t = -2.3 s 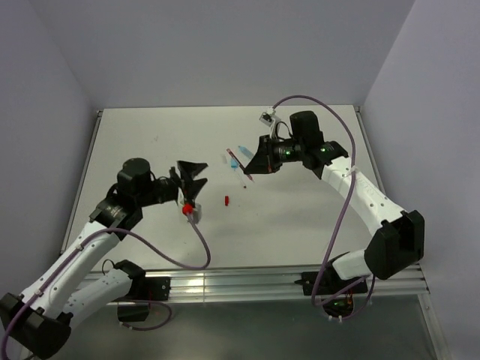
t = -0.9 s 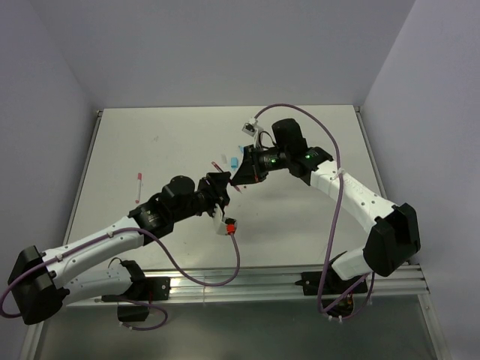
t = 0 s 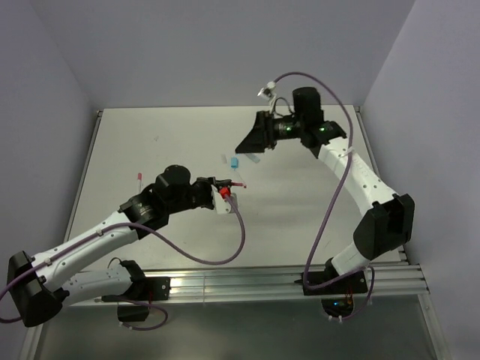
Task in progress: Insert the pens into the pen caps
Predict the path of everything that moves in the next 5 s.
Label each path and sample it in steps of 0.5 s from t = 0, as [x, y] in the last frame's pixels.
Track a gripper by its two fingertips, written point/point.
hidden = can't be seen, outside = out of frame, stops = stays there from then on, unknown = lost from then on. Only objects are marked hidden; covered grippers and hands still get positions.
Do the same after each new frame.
red pen with clear barrel: [227, 184] [229, 164] [230, 149] [229, 145] [234, 141] [263, 130] [271, 135] [272, 136] [273, 139] [274, 141] [268, 160]
clear pen cap: [223, 159] [223, 159] [223, 159] [223, 159] [223, 159] [223, 159] [223, 159] [223, 159] [223, 159] [221, 161] [205, 161]
robot's left gripper: [230, 183]/[230, 183] [228, 150]/[228, 150] [233, 147]/[233, 147] [233, 146]/[233, 146] [227, 150]/[234, 148] [206, 138]/[223, 131] [212, 152]/[224, 149] [214, 154]/[224, 152] [218, 160]/[225, 159] [218, 161]/[221, 161] [199, 122]/[202, 123]
robot's right gripper: [236, 151]/[241, 148] [256, 142]/[261, 141] [230, 169]/[232, 166] [229, 165]/[230, 165] [230, 163]/[230, 163] [260, 149]/[260, 149] [269, 152]/[270, 152] [271, 156]/[272, 156] [272, 156]/[273, 156] [273, 159]/[273, 158] [274, 169]/[275, 168]

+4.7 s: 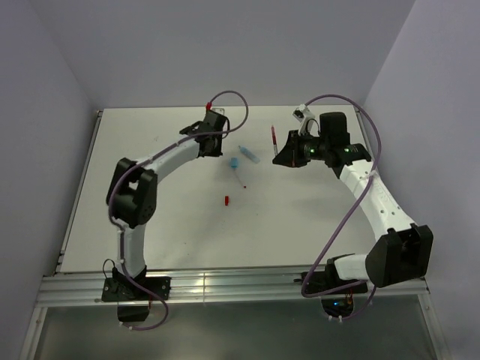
red pen with clear barrel: [275, 143] [262, 175] [250, 212] [238, 220] [234, 219] [234, 217] [232, 213] stops
clear pen cap: [214, 155] [198, 168] [190, 186] [199, 203] [207, 201] stops
robot's left gripper: [211, 151]/[215, 152] [190, 133]/[193, 136] [186, 185]/[186, 187] [196, 200]/[195, 201] [204, 196]/[203, 198] stops
robot's right gripper: [274, 161]/[275, 161] [271, 177]/[272, 177] [261, 227]/[261, 226] [253, 233]/[253, 232] [249, 233]/[249, 232] [250, 230]/[250, 229] [248, 225]/[248, 224] stops

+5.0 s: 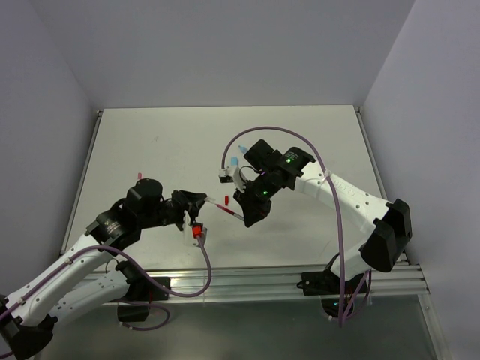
red pen with clear barrel: [230, 212] [231, 213] [231, 213] [231, 213] [233, 215] [234, 216] [232, 215] [231, 214] [229, 201] [231, 174] [234, 152]
clear pen cap: [209, 200] [209, 199] [210, 201] [212, 202] [212, 202] [213, 203] [215, 204] [216, 204] [216, 190] [219, 159] [224, 133]
robot's left gripper: [206, 196]/[205, 200] [205, 195]/[204, 199] [205, 197]/[205, 200] [210, 200]/[209, 203] [207, 199]/[206, 203] [208, 200]/[207, 203] [213, 202]/[212, 205] [213, 201]/[211, 204] [212, 195]/[209, 200] [218, 180]/[212, 195] [200, 170]/[203, 189]
robot's right gripper: [247, 225]/[247, 224] [247, 226]/[248, 225] [247, 226]/[248, 225] [247, 226]/[247, 225] [250, 228]/[250, 227] [250, 228]/[250, 227] [249, 229]/[249, 228] [246, 227]/[247, 226] [242, 223]/[243, 222] [232, 204]/[233, 203] [241, 172]/[242, 170]

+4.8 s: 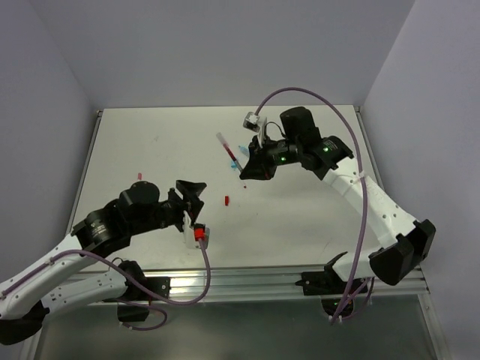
red pen with clear barrel: [232, 156] [235, 156] [230, 158] [227, 157] [226, 158] [226, 159] [225, 159] [224, 159] [224, 160] [223, 153] [186, 162]
clear pen cap: [221, 138] [225, 136] [221, 139] [217, 137] [218, 140] [218, 142] [217, 141] [216, 141] [216, 142] [215, 136] [183, 145]
robot's left gripper: [206, 184]/[204, 201] [186, 127]/[193, 139] [193, 122]/[193, 128] [208, 127]/[208, 131] [216, 129]/[216, 133] [219, 131]/[219, 132] [220, 131]/[220, 132] [217, 131]/[217, 132] [217, 133]/[217, 134] [215, 125]/[215, 126] [199, 107]/[201, 108]
robot's right gripper: [240, 176]/[240, 175] [243, 172]/[243, 171] [236, 181]/[236, 180] [233, 179]/[233, 178] [232, 181]/[232, 180] [231, 182]/[231, 181] [229, 181]/[230, 180] [230, 180]/[230, 179] [231, 181]/[231, 180] [229, 175]/[229, 174] [229, 178]/[234, 162]

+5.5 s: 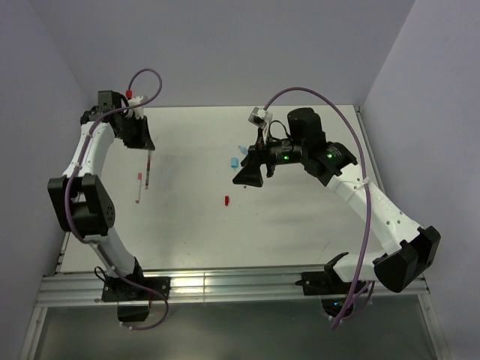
red pen with clear barrel: [149, 171] [141, 184] stops
clear pen cap: [149, 154] [143, 169] stops
thin white pen with red end: [239, 178] [239, 178] [239, 178] [239, 178] [239, 178] [239, 178] [239, 178] [239, 178] [239, 178] [240, 179] [237, 152]
robot's left gripper: [152, 147]/[154, 147] [145, 168]/[147, 167] [145, 165]/[147, 165] [145, 168]/[148, 168] [144, 169]/[147, 169] [137, 147]/[144, 146] [128, 88]/[150, 93] [143, 112]/[163, 118] [144, 116]/[164, 122] [144, 119]/[164, 122] [171, 132]/[185, 135]
robot's right gripper: [233, 180]/[241, 164] [232, 180]/[241, 165] [232, 181]/[241, 165] [231, 182]/[241, 167] [231, 182]/[240, 167] [232, 180]/[242, 166] [240, 170]/[252, 162] [240, 173]/[249, 168] [238, 180]/[246, 175] [241, 183]/[241, 183] [243, 154]/[243, 154]

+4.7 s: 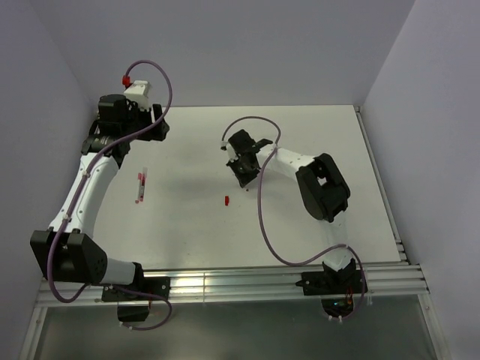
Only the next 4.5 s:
thin white pen with red end: [241, 180] [234, 141] [220, 153] [217, 157] [218, 154] [223, 151] [250, 141] [278, 141] [282, 146] [281, 148]
robot's left gripper: [149, 124]/[168, 127] [188, 135]/[197, 137] [205, 140]/[208, 143] [214, 142]/[215, 144] [215, 141]/[215, 141] [216, 137]/[218, 140] [201, 141]/[213, 142] [210, 176]/[228, 176] [222, 192]/[231, 193] [222, 198]/[229, 199]
robot's right gripper: [243, 185]/[243, 185] [233, 144]/[233, 144] [219, 159]/[219, 159] [217, 160]/[217, 160] [216, 168]/[218, 163] [217, 167]/[217, 167] [250, 152]/[250, 151] [278, 156]/[279, 156] [282, 161]/[283, 160] [281, 162]/[282, 161]

